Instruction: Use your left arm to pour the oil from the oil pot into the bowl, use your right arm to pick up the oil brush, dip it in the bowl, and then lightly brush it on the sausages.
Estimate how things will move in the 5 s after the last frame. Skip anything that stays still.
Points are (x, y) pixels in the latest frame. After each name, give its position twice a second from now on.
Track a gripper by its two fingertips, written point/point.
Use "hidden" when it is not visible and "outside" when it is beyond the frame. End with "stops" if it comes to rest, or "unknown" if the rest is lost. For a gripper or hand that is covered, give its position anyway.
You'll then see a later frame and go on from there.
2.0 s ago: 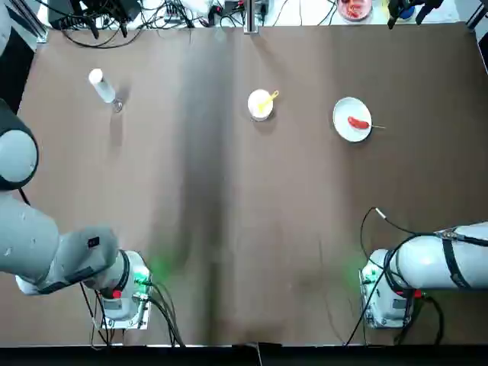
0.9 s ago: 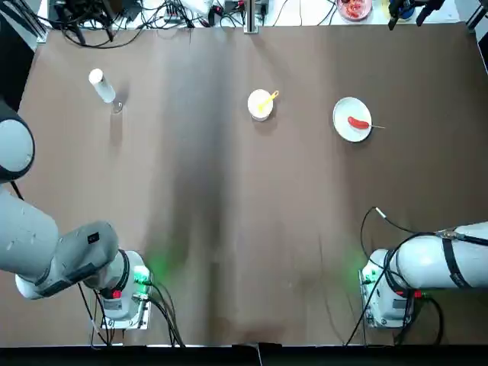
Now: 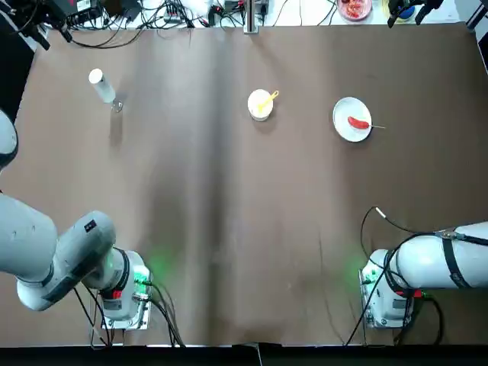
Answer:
left gripper: (47, 49)/(70, 41) (55, 42)/(68, 42) (69, 61)/(69, 50) (75, 68)/(77, 53) (84, 72)/(85, 55) (89, 68)/(87, 49) (90, 76)/(89, 54) (96, 85)/(95, 63) (99, 90)/(97, 68) (101, 96)/(98, 74) (102, 101)/(98, 79)
right gripper: (390, 27)/(418, 24) (390, 26)/(417, 23) (388, 26)/(416, 23) (383, 27)/(410, 24) (379, 28)/(406, 26) (375, 29)/(403, 28) (377, 32)/(403, 30) (380, 31)/(406, 30) (380, 31)/(407, 30) (380, 31)/(406, 30) (374, 33)/(401, 31)

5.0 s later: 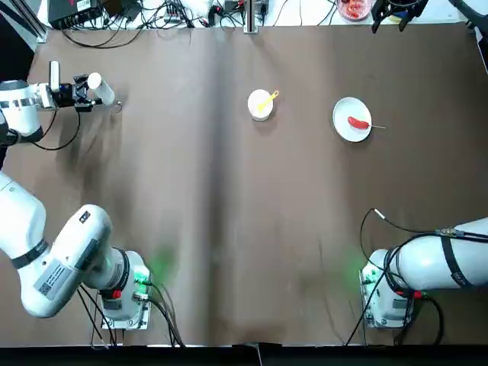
glass oil bottle with white top: (104, 92) (105, 91) (105, 90) (104, 90) (104, 90) (106, 89) (108, 87) (118, 84) (138, 79) (162, 74) (189, 69)
left gripper: (102, 101)/(98, 79) (104, 107)/(100, 85) (104, 108)/(100, 85) (104, 103)/(98, 82) (107, 99)/(101, 78) (113, 94)/(109, 77) (117, 92)/(113, 78) (126, 91)/(125, 76) (144, 86)/(145, 72) (168, 83)/(171, 69) (193, 79)/(198, 66)
right gripper: (374, 33)/(401, 31) (371, 34)/(399, 31) (370, 35)/(397, 32) (367, 37)/(394, 34) (363, 38)/(390, 34) stops

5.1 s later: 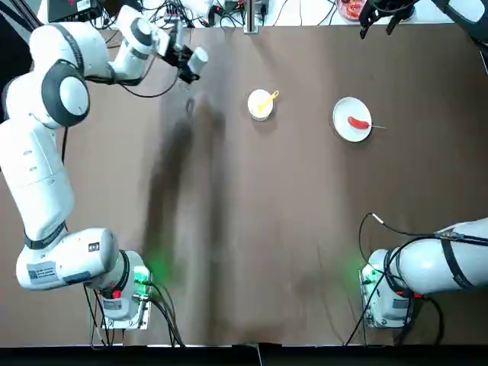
glass oil bottle with white top: (194, 69) (218, 75) (240, 82) (242, 89) (244, 90) (240, 87) (240, 86) (239, 85) (237, 82) (230, 77) (210, 68)
left gripper: (197, 79)/(203, 66) (223, 85)/(227, 73) (245, 93)/(248, 80) (247, 100)/(249, 87) (248, 103)/(250, 89) (244, 100)/(246, 86) (243, 98)/(246, 85) (243, 98)/(245, 84) (242, 95)/(245, 81) (234, 88)/(238, 75) (214, 78)/(219, 65)
right gripper: (362, 38)/(389, 34) (361, 38)/(388, 34) (360, 37)/(386, 33) (358, 37)/(384, 32) (359, 36)/(385, 32) (362, 35)/(389, 31) (363, 34)/(390, 31) (361, 35)/(387, 32) (358, 37)/(384, 32) (358, 37)/(384, 33) (339, 44)/(364, 40)

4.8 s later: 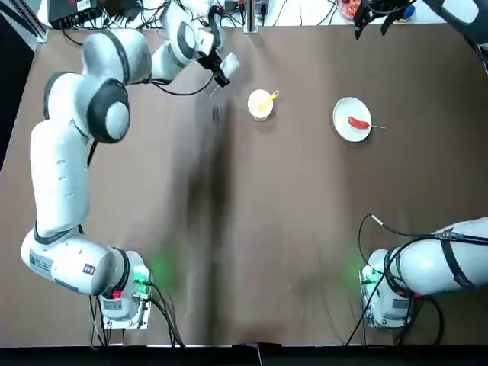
glass oil bottle with white top: (224, 73) (189, 60) (155, 52) (138, 57) (120, 63) (104, 68) (104, 77) (104, 84) (105, 87) stops
yellow oil brush: (266, 103) (266, 103) (266, 103) (266, 103) (266, 103) (266, 103) (265, 103) (265, 103) (263, 101) (281, 97) (319, 93)
left gripper: (227, 84)/(233, 72) (194, 70)/(198, 56) (161, 64)/(162, 50) (145, 68)/(146, 55) (129, 73)/(129, 59) (114, 78)/(113, 64) (114, 85)/(111, 71) (114, 91)/(111, 77) (115, 93)/(112, 79) (113, 97)/(109, 79) (111, 103)/(105, 80)
right gripper: (357, 39)/(383, 34) (315, 52)/(337, 49) (291, 69)/(310, 77) (285, 77)/(300, 84) (279, 84)/(290, 90) (273, 92)/(280, 96) (272, 94)/(276, 97) (271, 94)/(274, 96) (270, 91)/(273, 94) (287, 85)/(291, 87) (326, 79)/(329, 80)

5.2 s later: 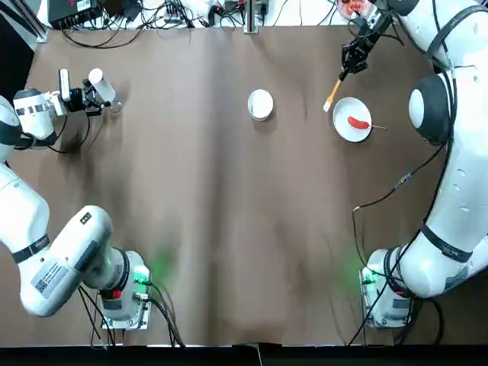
yellow oil brush: (333, 93) (353, 100) (358, 111) (371, 115) (375, 111) (381, 111) (380, 114) (370, 117) (354, 116) (354, 117) (361, 118)
red sausage on a stick: (359, 124) (359, 124) (361, 124) (366, 130) (366, 132) (367, 133) (367, 133) (367, 133) (366, 138) stops
left gripper: (111, 104)/(104, 81) (110, 105)/(104, 82) (109, 104)/(103, 81) (103, 103)/(99, 77) (85, 90)/(85, 63) (93, 68)/(96, 44) (114, 56)/(116, 36) (128, 54)/(126, 39) (118, 48)/(133, 48) (112, 47)/(134, 51) (109, 47)/(132, 50)
right gripper: (339, 78)/(342, 80) (359, 86)/(363, 88) (364, 96)/(368, 98) (377, 100)/(380, 102) (379, 96)/(382, 97) (383, 95)/(386, 96) (380, 98)/(384, 98) (368, 101)/(372, 101) (354, 100)/(358, 100) (355, 101)/(358, 101) (361, 102)/(365, 102)

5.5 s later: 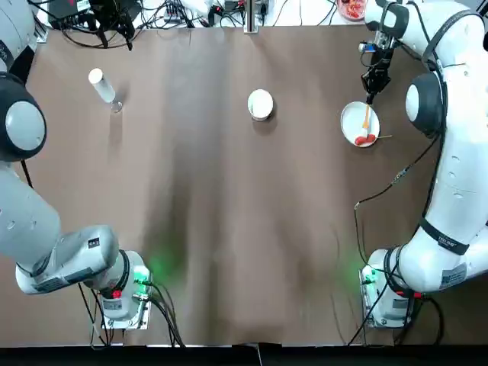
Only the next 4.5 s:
yellow oil brush: (367, 120) (373, 117) (368, 113) (364, 117) (353, 120) (319, 106) (284, 95) (268, 93) (266, 97) (267, 99)
left gripper: (106, 47)/(130, 50) (99, 49)/(125, 48) (96, 49)/(123, 48) (94, 43)/(122, 43) (100, 43)/(127, 43) (97, 39)/(125, 38) stops
right gripper: (367, 103)/(371, 104) (373, 101)/(377, 102) (369, 97)/(372, 97) (363, 100)/(367, 100) (351, 104)/(355, 104) (322, 90)/(325, 92) (290, 80)/(293, 82) (275, 79)/(278, 82) (272, 83)/(276, 87) (271, 86)/(277, 92)

